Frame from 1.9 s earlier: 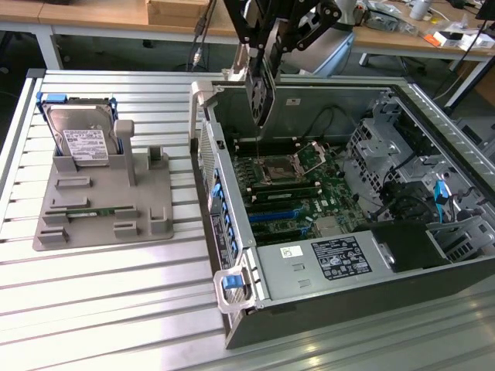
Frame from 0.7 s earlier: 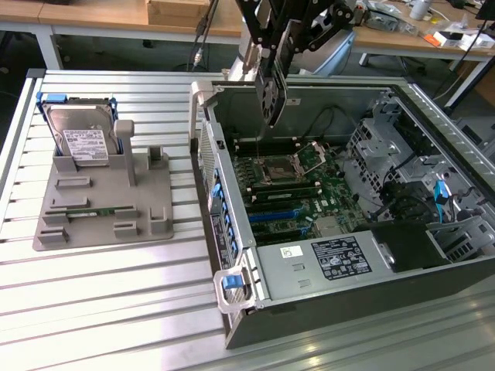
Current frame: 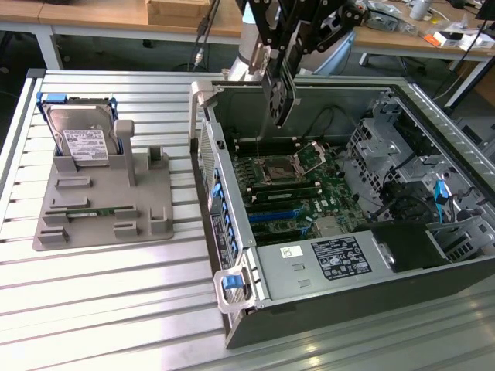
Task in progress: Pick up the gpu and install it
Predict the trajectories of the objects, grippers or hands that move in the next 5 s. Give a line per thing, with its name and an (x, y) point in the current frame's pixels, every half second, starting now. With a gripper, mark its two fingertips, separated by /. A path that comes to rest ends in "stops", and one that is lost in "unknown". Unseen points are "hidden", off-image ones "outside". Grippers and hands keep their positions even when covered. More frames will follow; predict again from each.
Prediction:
green graphics card with black fan: (274, 79) (280, 81) (285, 83) (287, 85) (289, 86) (291, 87) (293, 88) (295, 89) (297, 90) (299, 91) (301, 92)
gripper: (290, 76)/(278, 75) (297, 78)/(285, 77) (302, 79)/(291, 78) (304, 81)/(292, 80) (305, 83)/(294, 82) (307, 85)/(296, 84) (309, 86)/(298, 85) (311, 87)/(300, 86) (314, 87)/(303, 86) (316, 88)/(305, 87) (318, 90)/(307, 88)

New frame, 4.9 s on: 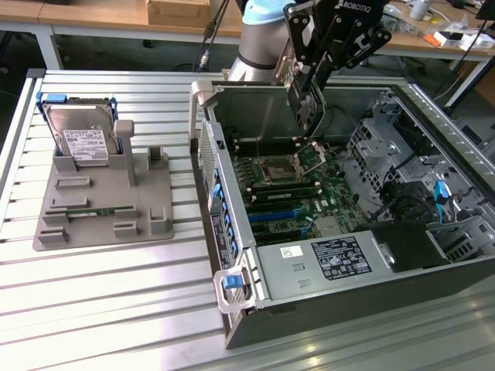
green graphics card with black fan: (300, 91) (305, 94) (311, 97) (316, 100) (320, 101) (320, 101) (319, 101) stops
gripper: (318, 89)/(307, 88) (318, 92)/(307, 91) (326, 96)/(315, 95) (337, 100)/(326, 99) stops

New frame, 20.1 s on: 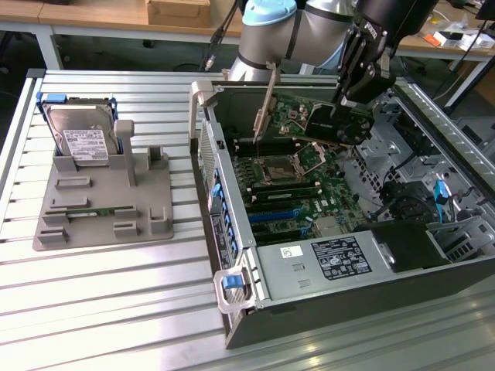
green graphics card with black fan: (314, 117) (315, 118) (316, 120) (317, 121) (318, 122) (319, 123) (320, 124) (321, 126) (321, 126) (320, 123) (318, 121)

